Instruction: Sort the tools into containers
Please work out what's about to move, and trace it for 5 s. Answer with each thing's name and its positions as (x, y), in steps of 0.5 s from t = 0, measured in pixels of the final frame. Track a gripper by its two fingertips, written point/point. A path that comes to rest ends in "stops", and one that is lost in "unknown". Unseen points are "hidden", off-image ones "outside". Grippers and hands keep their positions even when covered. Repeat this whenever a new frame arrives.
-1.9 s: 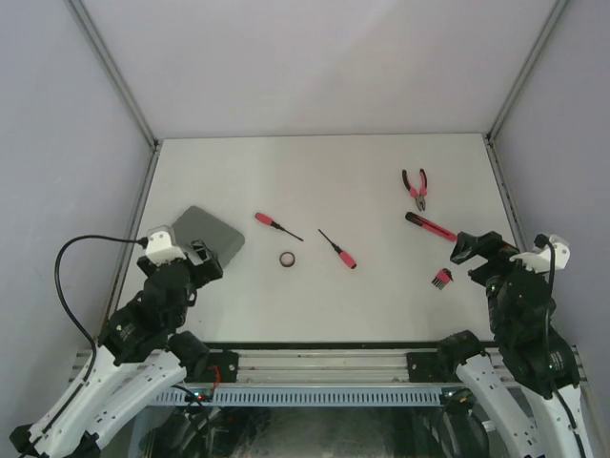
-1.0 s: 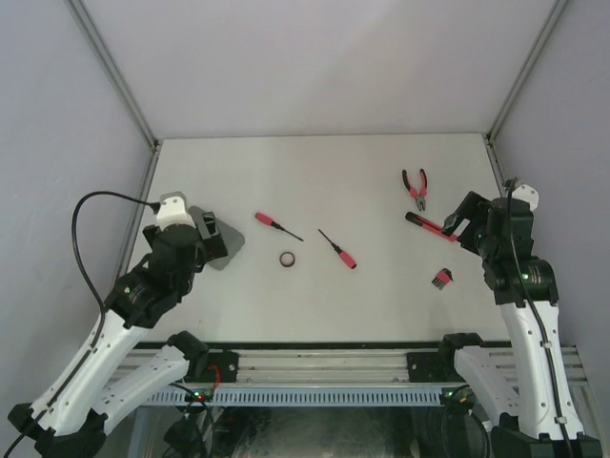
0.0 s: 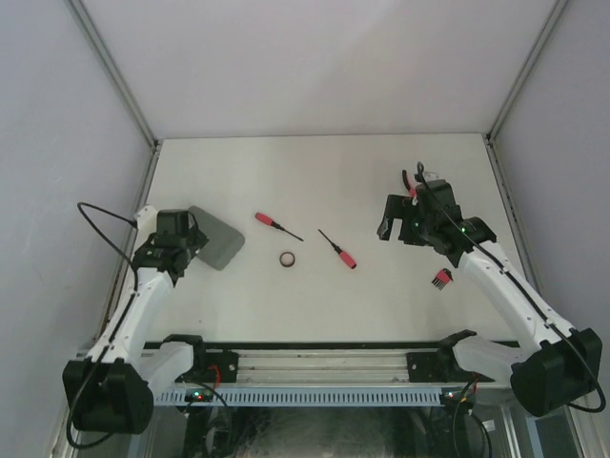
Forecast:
grey plastic tool case: (206, 238) (206, 238) (206, 238) (206, 238) (208, 238) (219, 247) (233, 259) (246, 272) (255, 287) (262, 295) (262, 295)
robot's left gripper: (170, 264)/(194, 240) (154, 250)/(173, 224) (151, 235)/(166, 209) (157, 230)/(172, 205) (166, 234)/(182, 211) (186, 232)/(204, 211) (197, 243)/(217, 223) (206, 256)/(229, 238) (220, 265)/(245, 250) (232, 266)/(259, 252) (219, 254)/(248, 240)
robot's right gripper: (381, 230)/(415, 235) (371, 233)/(403, 235) (370, 238)/(403, 239) (371, 238)/(403, 238) (370, 237)/(402, 237) (370, 237)/(402, 237) (366, 243)/(398, 242) (361, 246)/(392, 244) (359, 248)/(390, 246) (356, 250)/(388, 248) (360, 242)/(393, 244)

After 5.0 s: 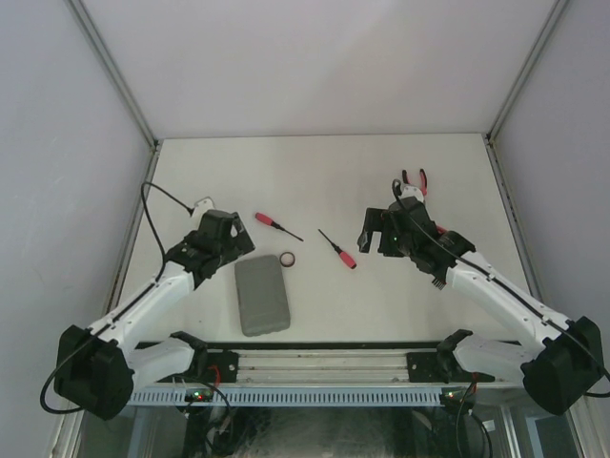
grey plastic tool case: (262, 295) (262, 295) (273, 294) (295, 291) (329, 284) (335, 283) stops
small tape roll: (287, 259) (287, 259) (294, 256) (307, 252) (315, 246) stops
red-handled screwdriver: (339, 251) (339, 251) (339, 251) (340, 250) (344, 246) (351, 232) (353, 223) (352, 218) (352, 214) stops
robot's left gripper: (219, 256)/(247, 242) (228, 290)/(255, 279) (243, 302)/(266, 293) (271, 296)/(292, 292) (311, 290)/(330, 289) (294, 275)/(322, 276) (267, 257)/(298, 256) (254, 268)/(284, 264) (248, 267)/(277, 261) (254, 265)/(282, 263) (258, 268)/(285, 267)
robot's right gripper: (360, 241)/(393, 244) (349, 254)/(380, 254) (340, 261)/(370, 259) (343, 262)/(373, 260) (352, 261)/(383, 259) (353, 266)/(385, 265) (363, 255)/(394, 260) (363, 267)/(390, 272) (360, 267)/(385, 270) stops

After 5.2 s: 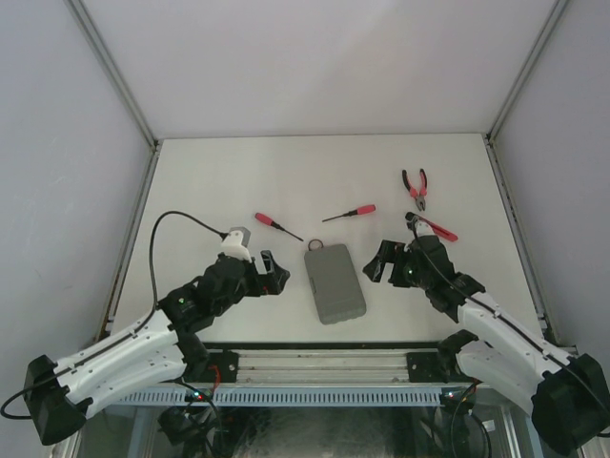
robot's left gripper: (259, 272)/(287, 272) (260, 272)/(288, 273) (262, 271)/(289, 271) (267, 270)/(294, 269) (279, 276)/(303, 272) (283, 278)/(303, 273) (285, 279)/(301, 275) (294, 281)/(307, 278) stops
robot's right gripper: (365, 269)/(391, 272) (378, 259)/(407, 264) (377, 261)/(405, 266) (363, 270)/(389, 273) (347, 276)/(368, 276) (338, 285)/(357, 285) stops

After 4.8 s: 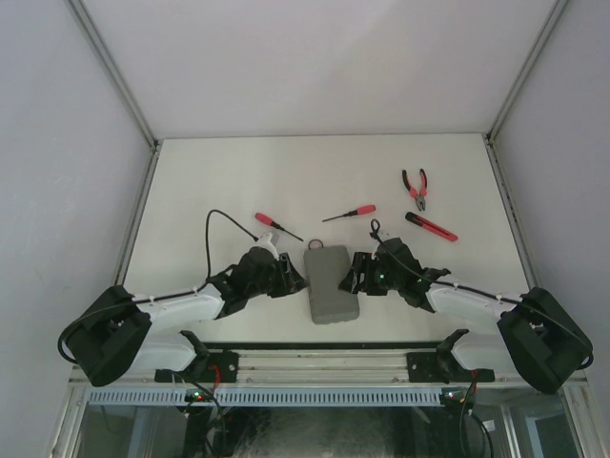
grey plastic tool case: (332, 284) (331, 284) (328, 285) (326, 286) (322, 285) (319, 283) (313, 277) (307, 274) (305, 272) stops
small tape roll: (315, 246) (315, 246) (315, 246) (315, 246) (315, 245) (315, 244) (313, 239) (311, 234) stops
robot's left gripper: (296, 285)/(306, 282) (293, 282)/(305, 281) (293, 284)/(304, 283) (291, 284)/(302, 283) (293, 282)/(302, 282) (291, 278)/(297, 278) (289, 273)/(291, 273) (283, 270)/(284, 271) (280, 270)/(280, 270) (277, 271)/(277, 271) (273, 272)/(273, 272)
robot's right gripper: (340, 286)/(356, 287) (339, 287)/(355, 288) (337, 288)/(352, 289) (334, 289)/(348, 289) (333, 289)/(346, 290) (330, 288)/(342, 290) (327, 281)/(337, 283) (323, 274)/(332, 277) (321, 272)/(330, 274) stops

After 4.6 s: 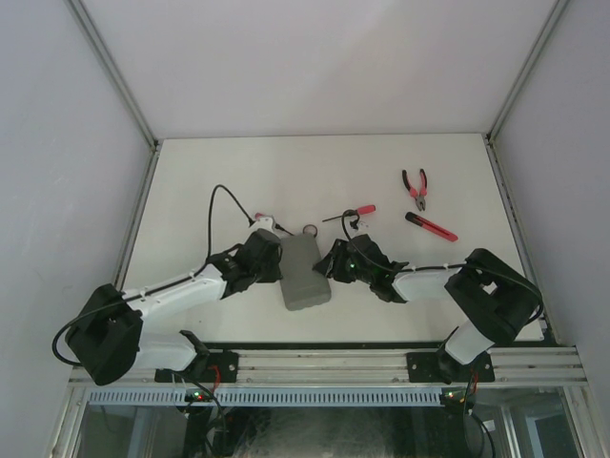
robot's left gripper: (276, 271)/(276, 271) (258, 281)/(258, 281) (247, 286)/(248, 286) (260, 272)/(273, 269) (264, 274)/(274, 271) (270, 278)/(276, 276) (273, 274)/(274, 273) (272, 273)/(272, 273) (275, 275)/(275, 275) (272, 274)/(272, 274) (278, 269)/(278, 269)
robot's right gripper: (320, 271)/(329, 273) (320, 271)/(327, 273) (320, 271)/(327, 272) (320, 270)/(327, 272) (320, 271)/(327, 273) (320, 271)/(327, 273) (320, 271)/(326, 273) (319, 270)/(325, 272) (334, 279)/(341, 279) (354, 281)/(363, 282) (364, 275)/(372, 275)

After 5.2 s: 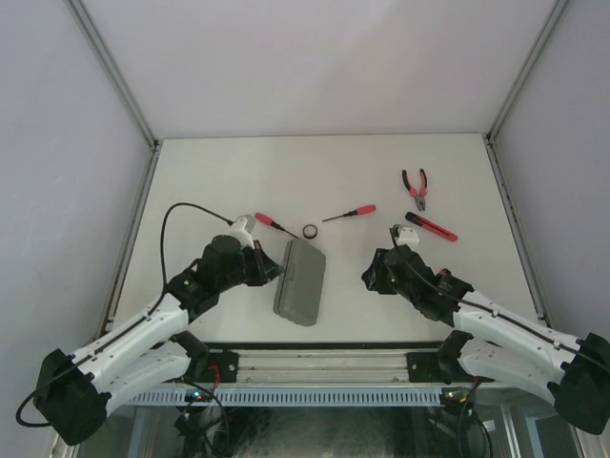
grey plastic tool case: (299, 282) (314, 285) (316, 283) (322, 285) (322, 285) (322, 286) (318, 286) (319, 282) stops
robot's left gripper: (282, 268)/(282, 268) (289, 267)/(289, 267) (274, 271)/(274, 271) (259, 280)/(269, 278) (272, 267)/(277, 267) (280, 281)/(282, 281) (280, 295)/(281, 295) (283, 290)/(284, 290) (282, 284)/(288, 284) (271, 266)/(279, 267) (253, 264)/(267, 265)
robot's right gripper: (365, 275)/(374, 276) (370, 273)/(378, 274) (373, 278)/(382, 278) (365, 276)/(373, 276) (355, 284)/(360, 284) (356, 292)/(360, 292) (352, 295)/(356, 295) (354, 288)/(359, 288) (354, 276)/(361, 276) (366, 265)/(377, 265) (378, 266)/(393, 268)

